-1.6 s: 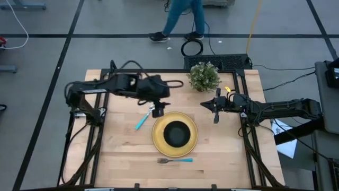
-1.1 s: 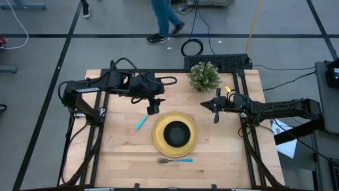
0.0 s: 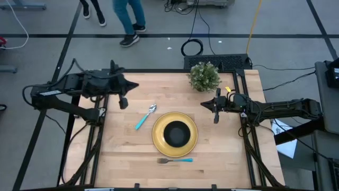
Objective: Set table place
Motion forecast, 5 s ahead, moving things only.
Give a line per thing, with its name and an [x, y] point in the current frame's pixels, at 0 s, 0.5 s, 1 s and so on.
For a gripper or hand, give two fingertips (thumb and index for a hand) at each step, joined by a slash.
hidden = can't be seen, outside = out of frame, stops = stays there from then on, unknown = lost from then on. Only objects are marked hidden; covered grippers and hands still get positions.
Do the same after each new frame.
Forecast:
large black panel: [71, 138] [67, 140] [62, 142] [51, 144] [44, 143] [44, 142] [46, 139] stops
robot's left gripper: [139, 84]/[139, 84] [138, 92]/[138, 92] [139, 107]/[139, 107] [140, 115]/[140, 115] [136, 114]/[136, 114] [135, 115]/[135, 115] [135, 121]/[135, 121] [136, 117]/[136, 117] [136, 118]/[136, 118] [137, 114]/[137, 115] [137, 113]/[137, 113]
robot's right gripper: [201, 103]/[201, 103] [201, 103]/[201, 103] [201, 103]/[201, 103] [201, 103]/[201, 103] [201, 103]/[201, 103] [201, 103]/[201, 103] [201, 103]/[201, 103] [201, 103]/[201, 103] [201, 103]/[201, 103] [202, 112]/[202, 112] [196, 120]/[196, 120]

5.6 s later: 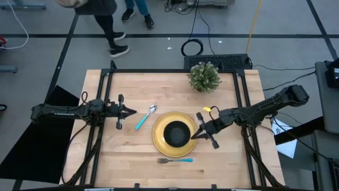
robot's right gripper: [191, 138]/[191, 138] [186, 151]/[186, 151] [189, 156]/[189, 156] [188, 160]/[188, 160] [185, 158]/[185, 158] [184, 158]/[184, 158] [181, 163]/[181, 163] [179, 164]/[179, 164] [182, 162]/[182, 162] [181, 163]/[181, 163] [178, 168]/[178, 167]

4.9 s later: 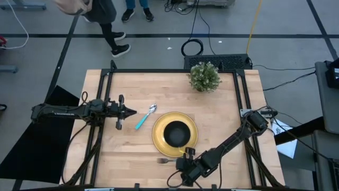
robot's right gripper: [180, 167]/[180, 167] [177, 168]/[178, 163] [179, 167]/[179, 162] [179, 166]/[179, 161] [177, 163]/[178, 158] [176, 162]/[176, 159] [176, 162]/[177, 158] [177, 162]/[177, 159] [177, 161]/[177, 161] [175, 162]/[175, 162] [172, 163]/[172, 163]

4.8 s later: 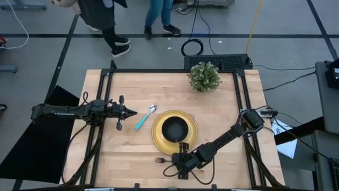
fork with turquoise handle: [173, 161] [170, 161] [170, 162] [170, 155] [171, 153] [173, 149] [178, 142] [185, 133] [188, 127] [190, 121] [197, 114]
robot's right gripper: [174, 162]/[174, 162] [172, 162]/[172, 162] [172, 162]/[172, 162] [173, 155]/[173, 155] [175, 152]/[175, 152] [175, 150]/[175, 150] [180, 142]/[180, 142] [188, 131]/[188, 131] [192, 126]/[192, 126] [191, 125]/[191, 125] [198, 116]/[198, 116]

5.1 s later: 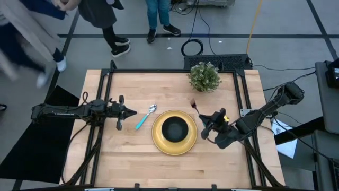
fork with turquoise handle: [199, 112] [203, 118] [210, 119] [212, 109] [210, 108] [207, 115] [205, 113] [202, 109] [200, 106] [199, 104] [198, 109]
hand on the left: outside outside outside outside outside outside outside outside outside [74, 56]/[71, 60] [55, 91]/[50, 93]
robot's right gripper: [200, 115]/[200, 115] [204, 118]/[204, 118] [209, 120]/[209, 120] [211, 108]/[211, 108] [209, 104]/[209, 104] [206, 114]/[206, 114] [205, 112]/[205, 112] [202, 107]/[202, 107] [201, 104]/[201, 104] [200, 107]/[200, 107] [196, 113]/[196, 113]

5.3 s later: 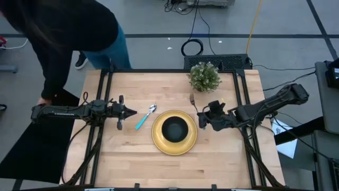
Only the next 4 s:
fork with turquoise handle: [198, 111] [195, 117] [193, 123] [192, 127] [192, 128] [192, 129] stops
large black panel: [47, 139] [48, 136] [50, 133] [54, 124] [67, 101] [82, 77] [90, 58] [98, 38] [113, 15]
hand on the left: [45, 109]/[39, 110] [34, 113]/[28, 114] [24, 117]/[18, 118] [15, 121]/[10, 122] [19, 123]/[13, 125] [28, 124]/[23, 126] outside outside outside
robot's right gripper: [198, 114]/[198, 114] [192, 122]/[192, 122] [191, 127]/[191, 127] [191, 128]/[191, 128] [191, 131]/[191, 131] stops

